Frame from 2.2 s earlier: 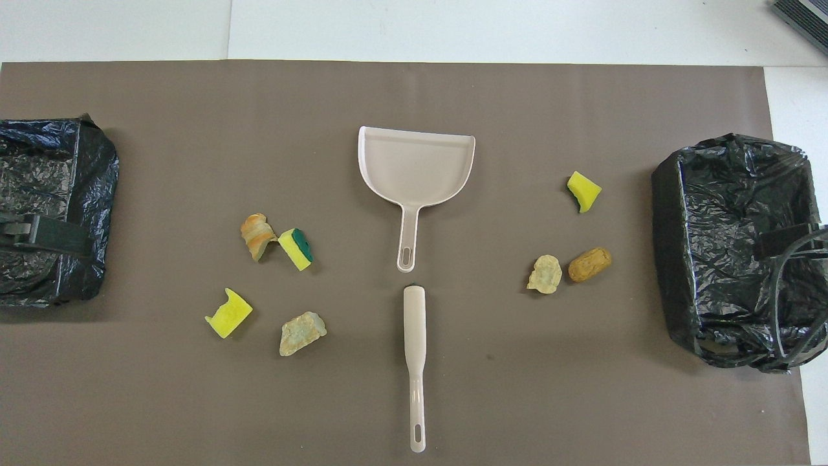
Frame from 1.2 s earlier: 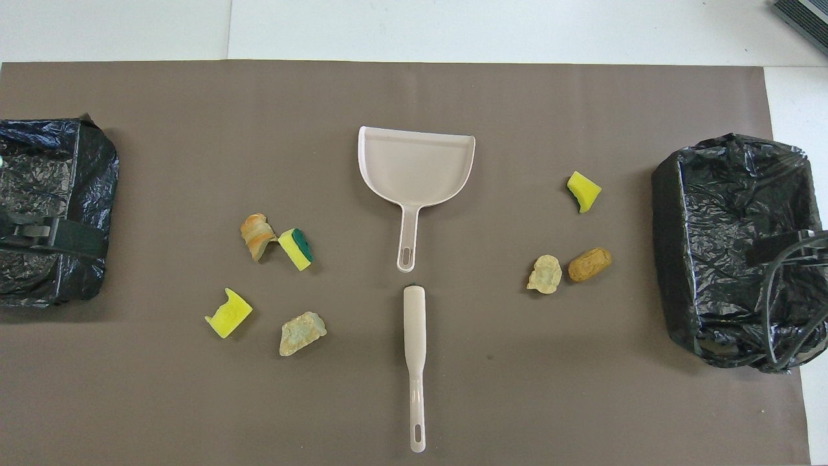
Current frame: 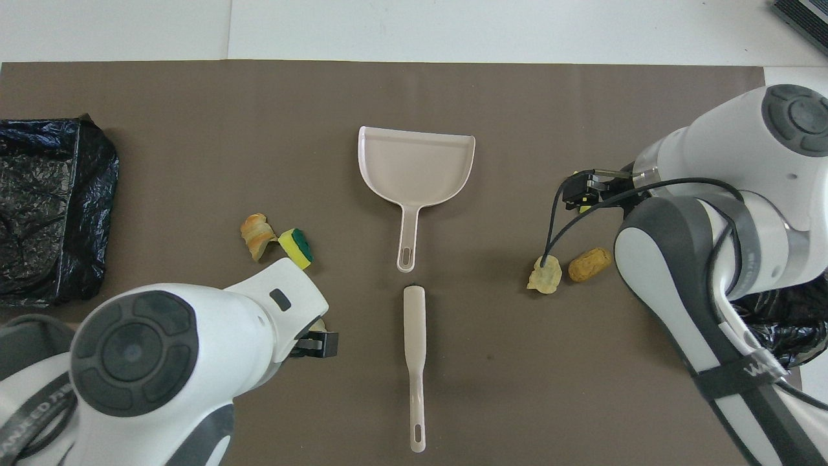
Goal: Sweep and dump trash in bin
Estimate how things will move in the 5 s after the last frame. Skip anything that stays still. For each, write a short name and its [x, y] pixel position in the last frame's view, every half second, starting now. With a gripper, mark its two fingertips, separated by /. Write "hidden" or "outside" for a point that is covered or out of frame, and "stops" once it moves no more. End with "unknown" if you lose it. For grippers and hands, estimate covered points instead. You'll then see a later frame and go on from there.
beige dustpan: [415, 179] [415, 179] [415, 179] [415, 179] [415, 179] [415, 179] [415, 179] [415, 179] [422, 180] [421, 182] [424, 220]
beige hand brush: [415, 365] [415, 365] [415, 365] [392, 360] [367, 352] [308, 299] [271, 290] [265, 316] [210, 294] [184, 302] [214, 315]
striped croissant piece: [257, 236] [257, 236] [257, 236] [257, 236] [257, 236] [256, 236] hidden [222, 259] [223, 261] [223, 261] [246, 262]
yellow and green sponge piece: [295, 249] [295, 249] [295, 249] [295, 249] [295, 248] [278, 237] [239, 225] [256, 236] [269, 234] stops
yellow sponge piece: hidden [229, 313] [229, 313] [229, 313] [229, 313] [229, 313] hidden hidden [229, 313] [229, 313] [248, 313]
robot's left gripper: [316, 338]/[251, 333] [406, 368]/[350, 371] [436, 380]/[388, 382] [428, 403]/[403, 402] [376, 392]/[362, 394] [326, 310]/[313, 314] [291, 324]/[277, 329] [288, 356]/[273, 359] [225, 330]/[209, 333] [197, 335]/[183, 339] [229, 347]/[215, 351]
robot's right gripper: [623, 212]/[570, 203] [562, 198]/[511, 181] [500, 211]/[454, 189] [501, 207]/[454, 186] [500, 208]/[453, 186] [461, 220]/[415, 202] [436, 236]/[388, 225] [437, 250]/[392, 241] [424, 246]/[406, 243] [431, 241]/[414, 241] [475, 263]/[459, 272]

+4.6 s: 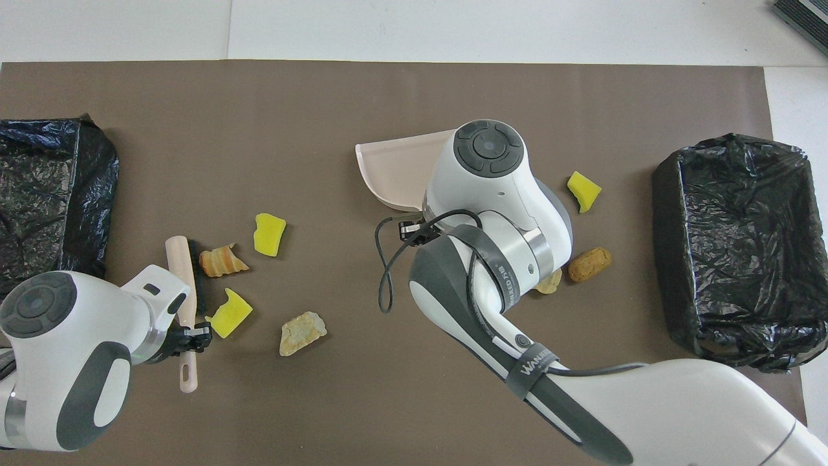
beige dustpan: [419, 183] [426, 234] [434, 299] [426, 303] [415, 298] [410, 301] [408, 304] [408, 311] stops
beige hand brush: [184, 311] [226, 317] [255, 311] [233, 312] [290, 318] [356, 333] [332, 378] [304, 407] [331, 388] [363, 374] [329, 344]
striped croissant piece: [222, 261] [255, 263] [279, 260] [282, 261] [324, 268] [381, 283] [390, 286] [386, 294] [386, 295] [414, 287] [418, 285]
yellow and green sponge piece: [269, 234] [273, 233] [290, 227] [291, 226] [306, 223] [328, 230] stops
yellow sponge piece: [229, 313] [255, 313] [284, 312] [276, 318] [311, 331] [327, 323] [332, 320] [329, 320] [347, 308] [390, 293] [382, 283]
pale bread chunk: [303, 333] [303, 333] [304, 334] [305, 335] [321, 353] hidden hidden [320, 351] [346, 345] [393, 343] [391, 342]
robot's left gripper: [200, 343]/[186, 347] [243, 350]/[229, 354] [275, 344]/[261, 348] [249, 343]/[234, 347] [295, 350]/[281, 351] [375, 369]/[361, 369] [352, 416]/[336, 420] [327, 441]/[314, 451] [350, 414]/[337, 420] [374, 409]/[360, 408] [339, 386]/[324, 384]
robot's right gripper: [439, 241]/[422, 242] [494, 281]/[480, 294] [513, 322]/[506, 339] [503, 317]/[498, 335] [491, 312]/[486, 329] [486, 315]/[481, 332] [486, 314]/[482, 331] [485, 305]/[485, 322] stops

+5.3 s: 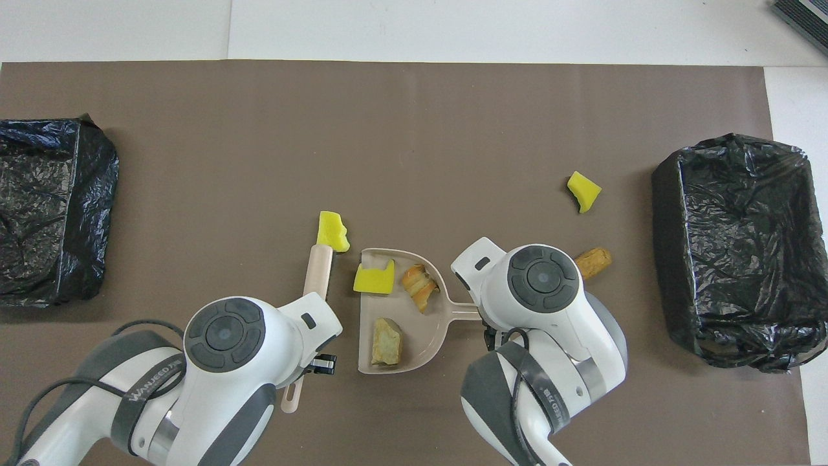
beige dustpan: [408, 311] [408, 304] [408, 300] [408, 300] [408, 300] [408, 300] [409, 299] [419, 291] [442, 275] [467, 262] [491, 249]
beige hand brush: [305, 326] [273, 242] [294, 248] [348, 300] [364, 329] [359, 326] [345, 346] [319, 392] [332, 416] [373, 428] [379, 430]
striped croissant piece: [418, 285] [420, 280] [422, 278] [423, 277] [423, 277] [423, 277] [424, 276] [434, 269] [455, 255] [479, 241] [502, 228]
yellow and green sponge piece: [333, 232] [333, 232] [338, 240] [371, 281] [383, 302] hidden [377, 306] [383, 302] [405, 286] [430, 274] [451, 260]
yellow sponge piece: [374, 278] [378, 268] [381, 265] [393, 281] [402, 293] [399, 293] [399, 294] [408, 287] [431, 271] [455, 258] [476, 245]
pale bread chunk: [386, 342] [384, 334] [380, 329] [380, 329] hidden [396, 334] [397, 333] [404, 326] [426, 311] [451, 298] [472, 286]
robot's left gripper: [310, 363]/[296, 361] [269, 282]/[255, 278] [281, 281]/[270, 275] [335, 341]/[323, 334] [369, 367]/[354, 366] [377, 365]/[362, 370] [360, 394]/[343, 398] [329, 430]/[313, 433] outside outside outside
robot's right gripper: [488, 302]/[487, 320] [488, 303]/[486, 320] [487, 305]/[484, 323] [487, 306]/[484, 323] [487, 306]/[484, 323] [487, 306]/[484, 323] [488, 306]/[485, 323] [498, 298]/[494, 315] [534, 273]/[531, 291] [548, 263]/[545, 281] [584, 239]/[581, 257]

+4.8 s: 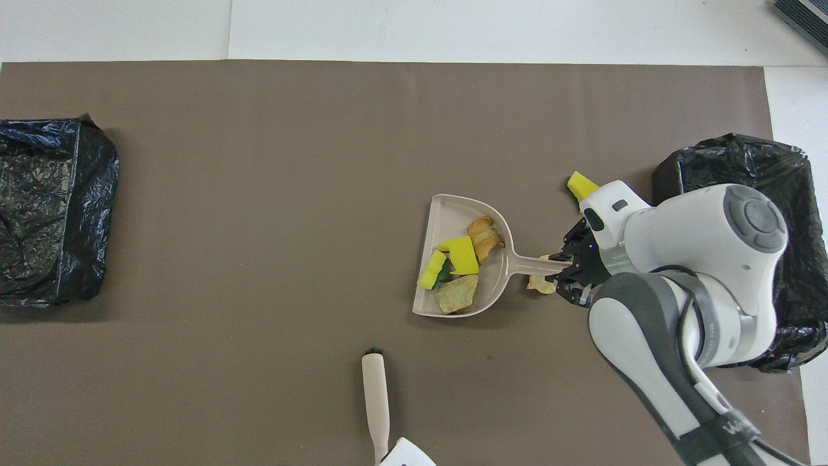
beige dustpan: [472, 258] [514, 238] [557, 228] [608, 238] [668, 256] [731, 273] [788, 281] [814, 268] [810, 253] [809, 256] [818, 263]
striped croissant piece: [485, 237] [524, 217] [564, 206] [614, 215] [670, 230] [729, 246] [787, 254] [820, 240] [779, 229] [737, 237] [731, 242]
yellow and green sponge piece: [435, 269] [471, 249] [507, 240] [555, 252] [611, 270] [669, 287] [727, 295] [764, 282] [735, 244] [706, 226] [706, 227]
yellow sponge piece: [459, 254] [498, 234] [538, 224] [589, 235] [646, 252] [704, 269] [763, 278] [801, 266] [759, 254] [713, 262] [709, 269]
pale bread chunk: [455, 294] [493, 275] [533, 268] [583, 282] [641, 303] [701, 321] [761, 328] [796, 314] [791, 296] [754, 290] [743, 290]
robot's left gripper: outside [398, 454]/[345, 460] [316, 360]/[256, 361] [216, 328]/[145, 324] [123, 283]/[45, 276] [79, 247]/[1, 238] [70, 246]/outside [62, 245]/outside stops
robot's right gripper: [567, 250]/[565, 268] [613, 231]/[610, 250] [638, 228]/[635, 248] [704, 237]/[702, 258] [791, 262]/[791, 285] outside outside outside outside outside outside

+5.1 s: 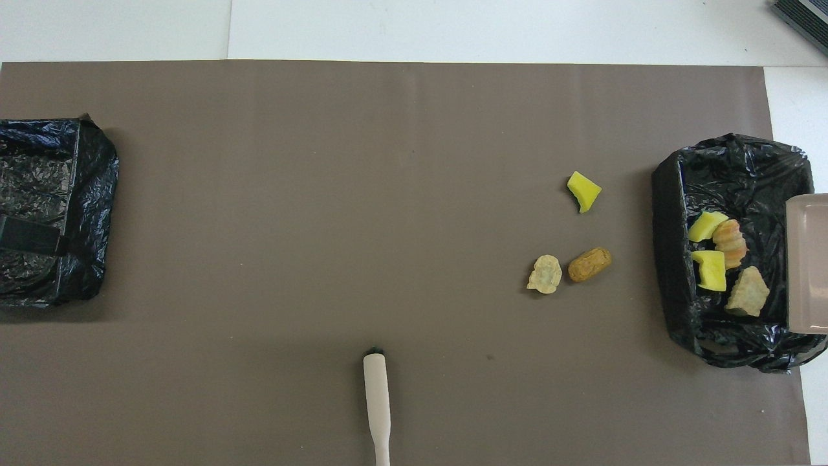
beige dustpan: [820, 264] [761, 217] [688, 162] [538, 132] [443, 139] [379, 170] [380, 162] [375, 163] [364, 186] stops
robot's left gripper: [58, 245]/outside [58, 245]/outside [58, 245]/outside [58, 245]/outside [58, 245]/outside [58, 245]/outside [58, 245]/outside [58, 245]/outside [59, 245]/outside [72, 237]/outside [233, 206]/[168, 201]
robot's right gripper: outside outside [811, 161]/[795, 185] [598, 133]/[579, 145] [467, 153]/[446, 157] [388, 209]/[368, 209] [387, 209]/[369, 207] [365, 229]/[347, 228] [365, 251]/[348, 249] [400, 235]/[353, 229] [439, 285]/[380, 278]

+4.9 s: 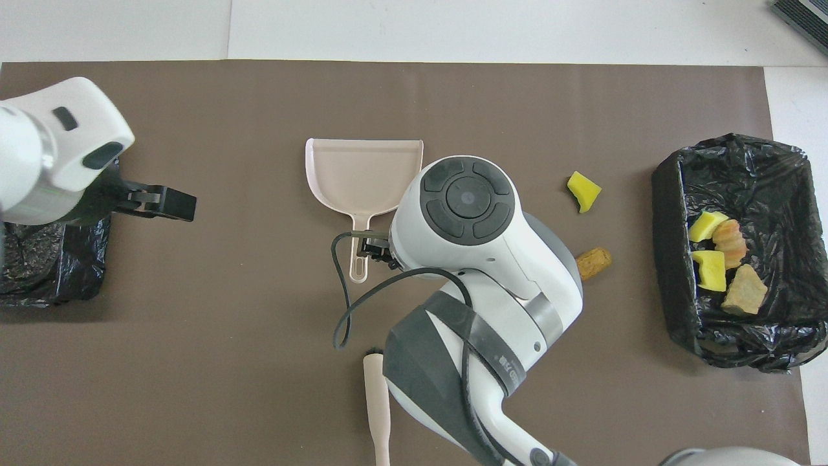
beige dustpan: [364, 186] [364, 186] [364, 186] [364, 187] [363, 190] [354, 203] [362, 216] [376, 239] [389, 261] stops
beige hand brush: [379, 430] [379, 430] [379, 430] [379, 430] [379, 430] [379, 430] [377, 427] [401, 424] [467, 411] [515, 387] [608, 331]
robot's left gripper: [202, 209]/[134, 202] [339, 201]/[285, 201] [383, 231]/[335, 231] [376, 235]/[342, 235] [365, 237]/[349, 235] [300, 241]/[288, 229] [310, 254]/[302, 239] [317, 260]/[313, 244] [329, 277]/[326, 261] [331, 282]/[328, 266] [333, 283]/[330, 267]
robot's right gripper: [438, 268]/[380, 260] [433, 414]/[373, 416] outside outside outside outside outside outside outside [574, 422]/[558, 421] [649, 371]/[633, 372]

